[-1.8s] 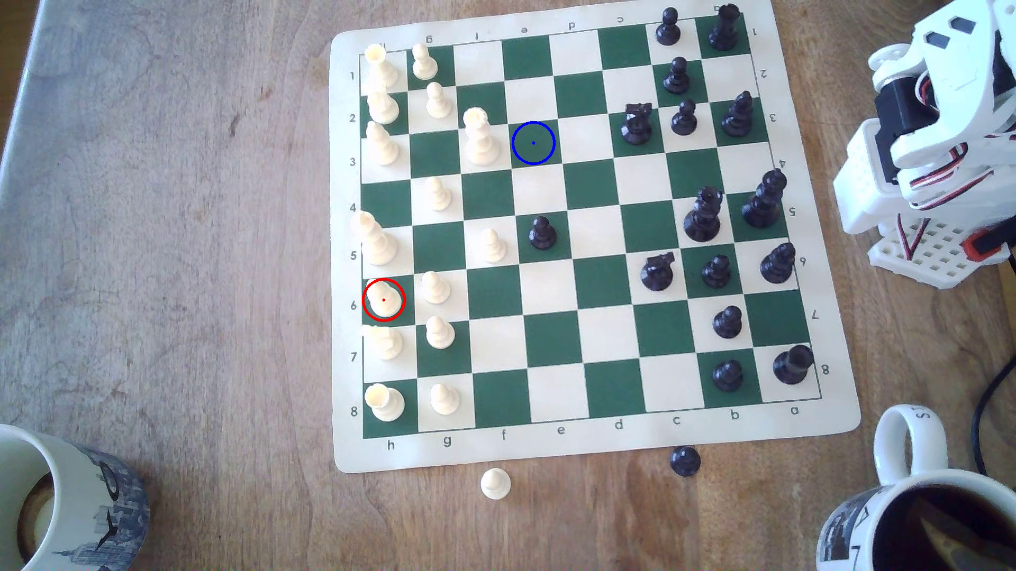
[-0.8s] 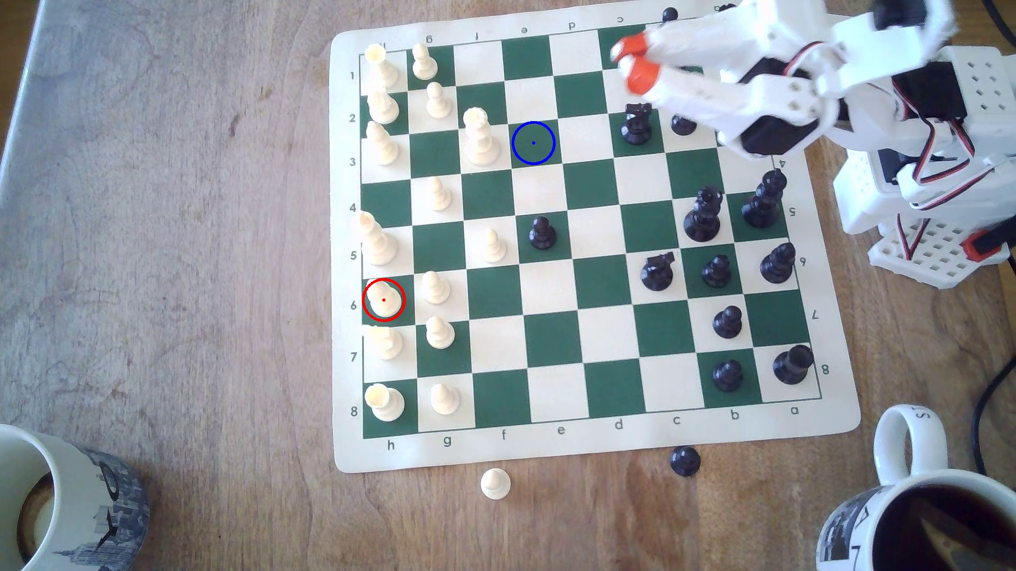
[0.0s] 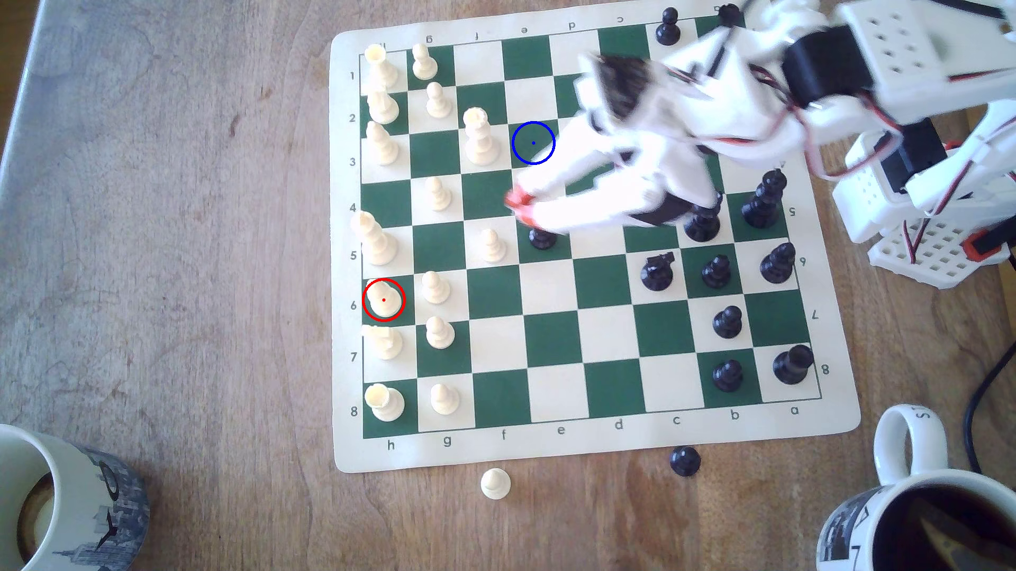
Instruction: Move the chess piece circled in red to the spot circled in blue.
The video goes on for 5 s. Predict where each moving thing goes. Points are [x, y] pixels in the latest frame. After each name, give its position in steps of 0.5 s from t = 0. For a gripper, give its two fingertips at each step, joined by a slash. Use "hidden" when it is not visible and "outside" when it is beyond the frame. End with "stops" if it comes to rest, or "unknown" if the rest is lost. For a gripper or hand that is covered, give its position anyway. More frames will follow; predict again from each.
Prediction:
gripper: [517, 239]/[516, 238] [417, 253]/[415, 236] [406, 289]/[404, 265] [369, 300]/[370, 276] [367, 309]/[369, 284] [361, 292]/[362, 268] [355, 295]/[357, 272] [365, 302]/[367, 283] [366, 301]/[366, 297] [367, 306]/[368, 285] [385, 306]/[385, 287]

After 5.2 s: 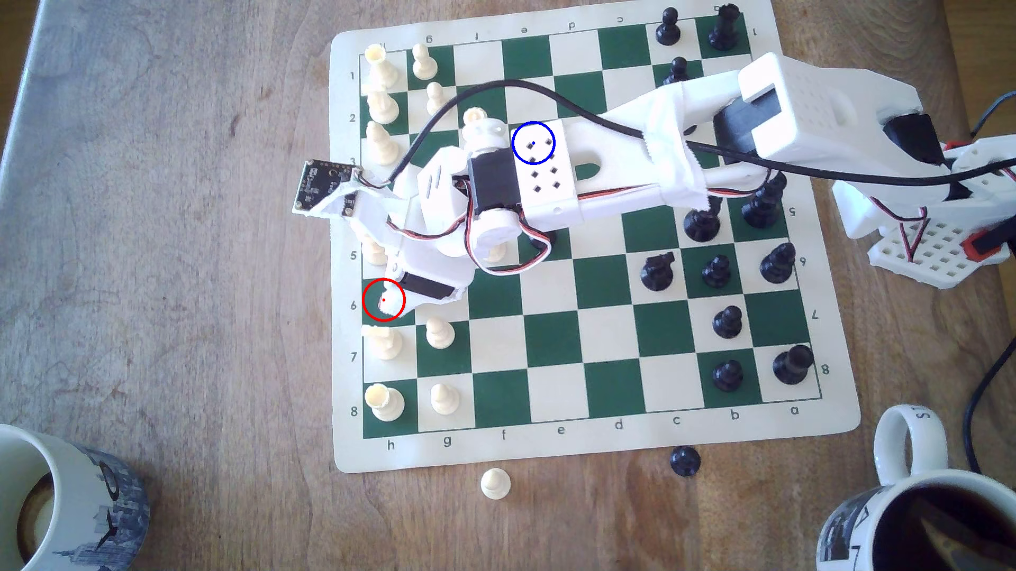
white chess bishop: [395, 293] [405, 289] [408, 293] [410, 290] [400, 283] [420, 237] [525, 153] [537, 135] [537, 142] stops
gripper: [386, 306]/[387, 287] [390, 306]/[390, 298] [397, 306]/[397, 284] [402, 306]/[402, 293] [380, 305]/[380, 292] [405, 268]/[404, 254] [522, 148]/[523, 136] [511, 142]/[513, 130] [516, 150]/[518, 139] [518, 155]/[519, 144] [517, 116]/[524, 84]

